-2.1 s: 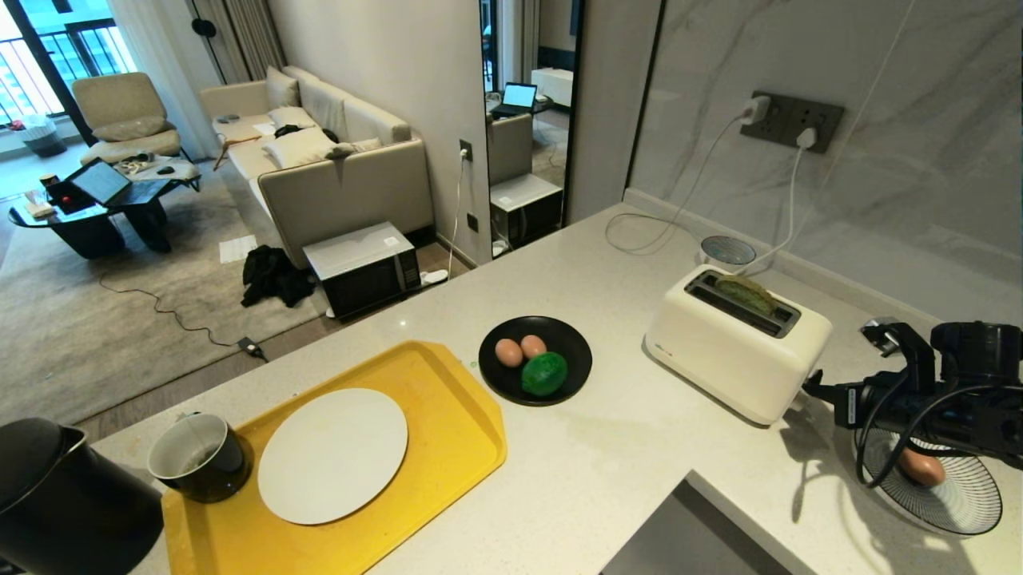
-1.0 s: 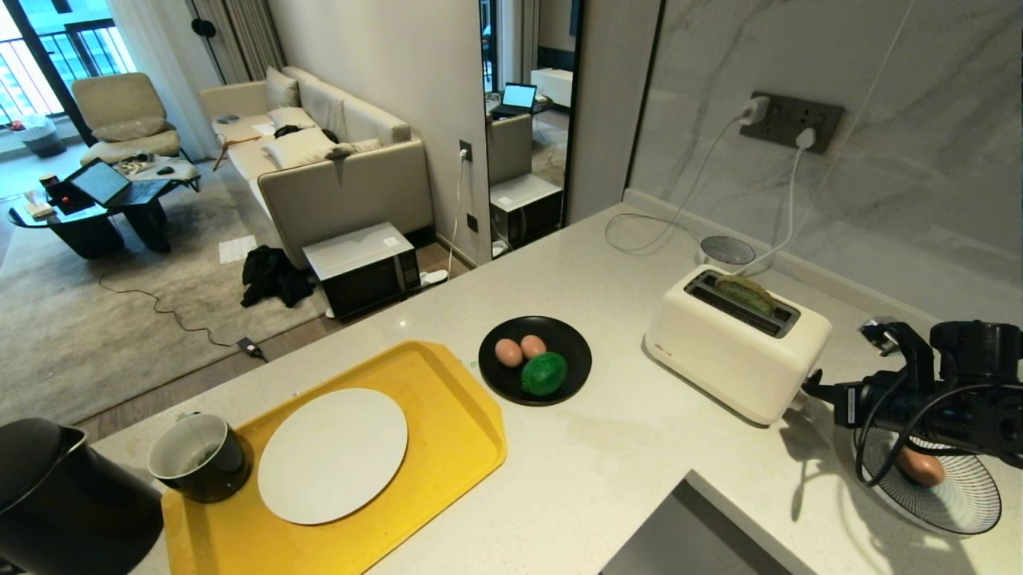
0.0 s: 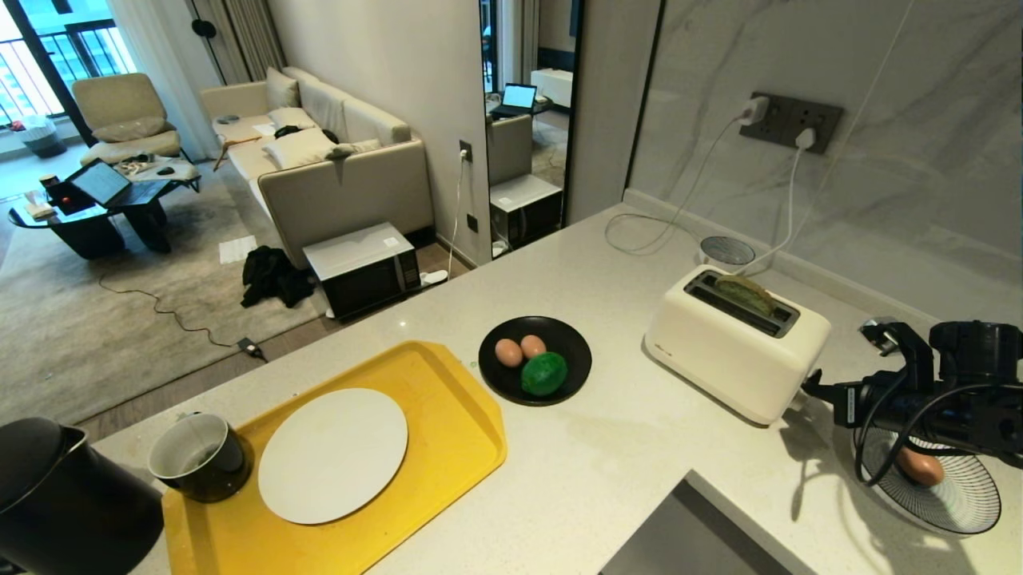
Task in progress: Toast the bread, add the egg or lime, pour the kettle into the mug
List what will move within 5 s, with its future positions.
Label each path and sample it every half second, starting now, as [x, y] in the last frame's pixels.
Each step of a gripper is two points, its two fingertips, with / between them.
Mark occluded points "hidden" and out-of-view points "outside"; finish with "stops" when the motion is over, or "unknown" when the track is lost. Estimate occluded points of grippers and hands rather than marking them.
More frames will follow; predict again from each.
black toaster lever: [812, 383] [812, 383] [812, 383] [812, 383] [817, 376] [831, 359] stops
robot's right gripper: [809, 388]/[810, 387] [809, 387]/[810, 387] [810, 386]/[810, 386] [810, 385]/[811, 385] [816, 373]/[817, 373] [848, 341]/[849, 341] [887, 309]/[888, 309] [859, 318]/[895, 306] [823, 319]/[882, 292] [778, 309]/[835, 278] [755, 299]/[810, 270]

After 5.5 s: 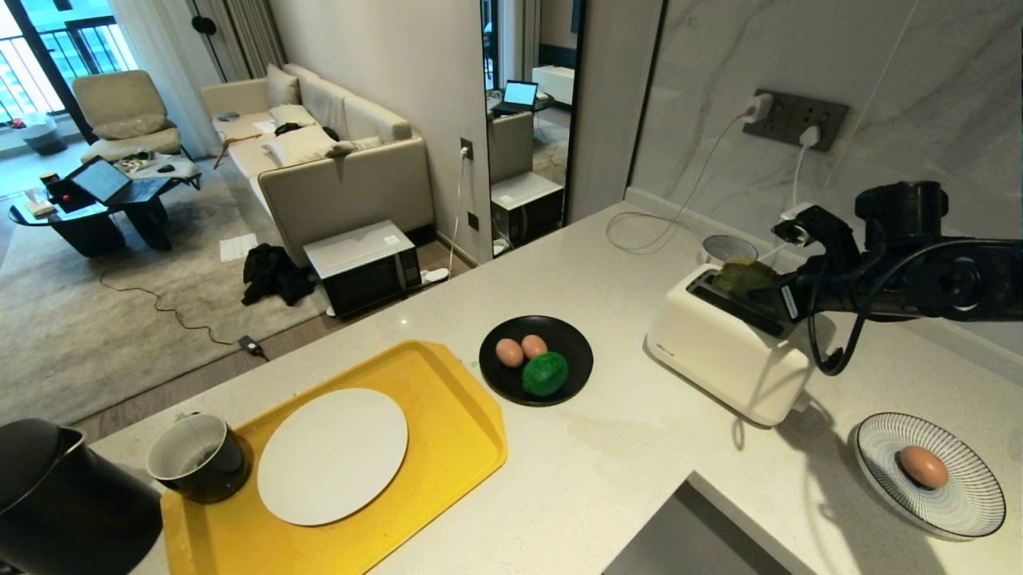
green bread slice: [746, 297] [764, 280] [830, 237] [956, 214] [997, 214] [974, 226] [968, 230] [964, 233] [850, 297] [708, 360] [620, 409]
robot's right gripper: [753, 289]/[780, 275] [777, 267]/[779, 266] [860, 217]/[863, 216] [1005, 198]/[1009, 197] outside outside outside [1014, 220]/[1018, 219] [890, 280]/[893, 278] [730, 340]/[733, 339] [632, 389]/[634, 389]

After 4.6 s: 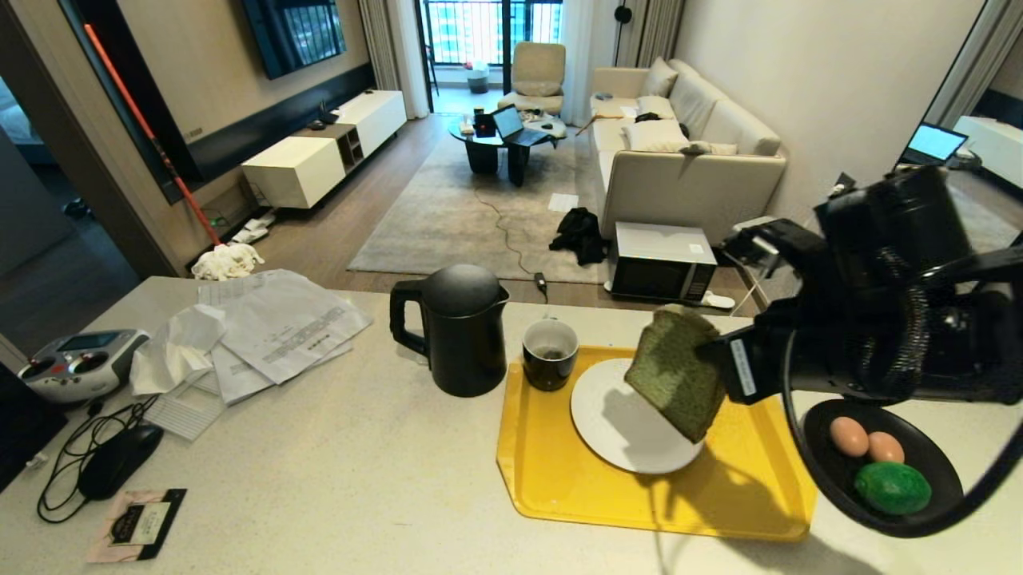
green bread slice: [679, 372] [615, 412] [596, 417] [597, 408] [614, 407] [640, 417] [656, 424] stops
robot's right gripper: [700, 346]/[703, 345] [624, 395]/[627, 394] [604, 400]/[607, 400] [611, 381]/[613, 381] [640, 382]/[642, 381] [673, 401]/[675, 400] [692, 407]/[695, 407] [681, 407]/[718, 401] [676, 391]/[734, 384] [708, 342]/[771, 332] [843, 307]/[846, 306]

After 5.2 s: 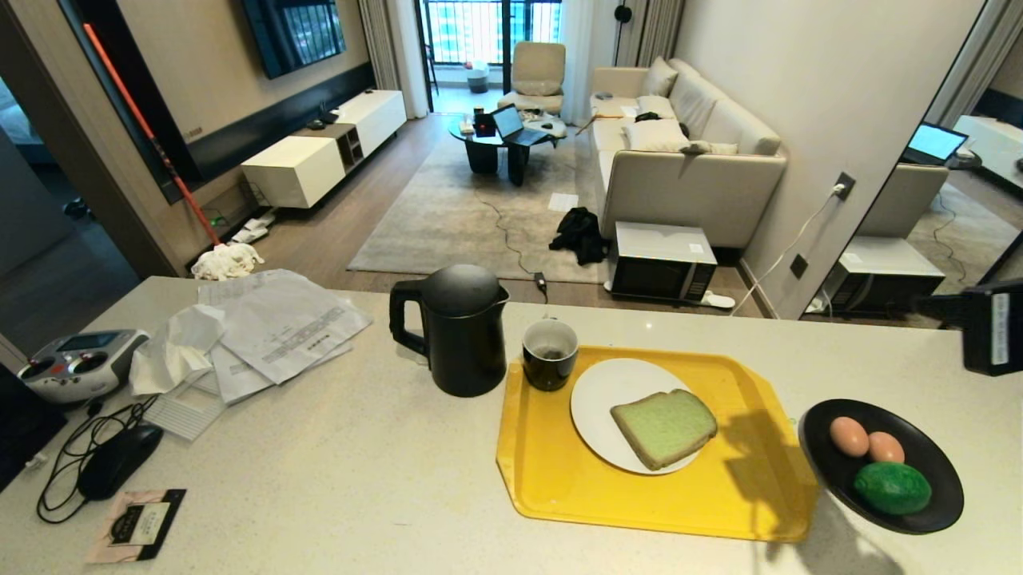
robot's right gripper: [912, 297]/[914, 297] outside outside outside outside outside outside stops

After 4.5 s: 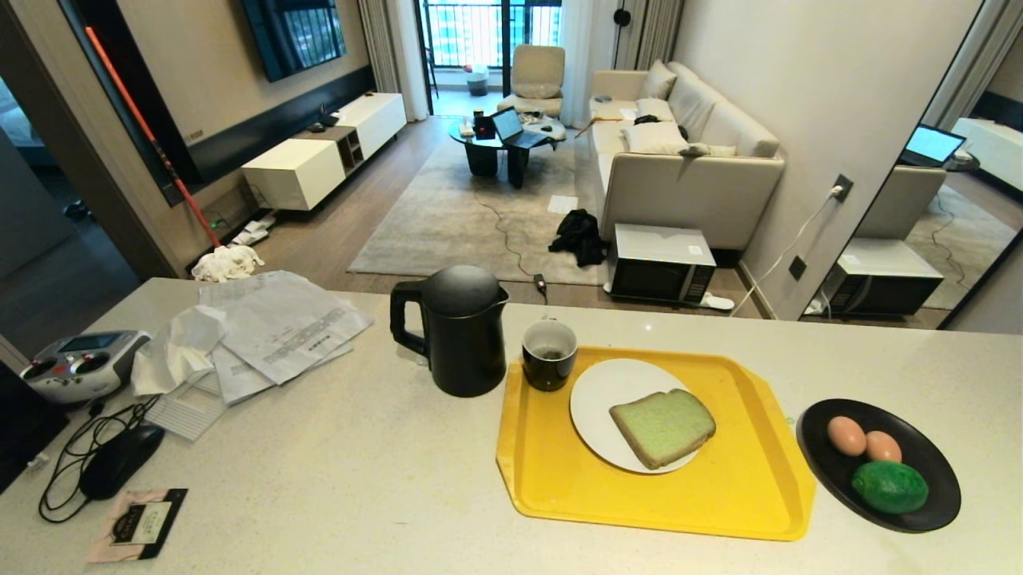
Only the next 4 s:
green bread slice: [663, 428] [663, 428] [662, 431] [661, 434] [660, 436] [642, 434] [550, 422] [448, 431] [334, 473]
black toaster lever: hidden hidden hidden hidden hidden hidden hidden [918, 410] [787, 359]

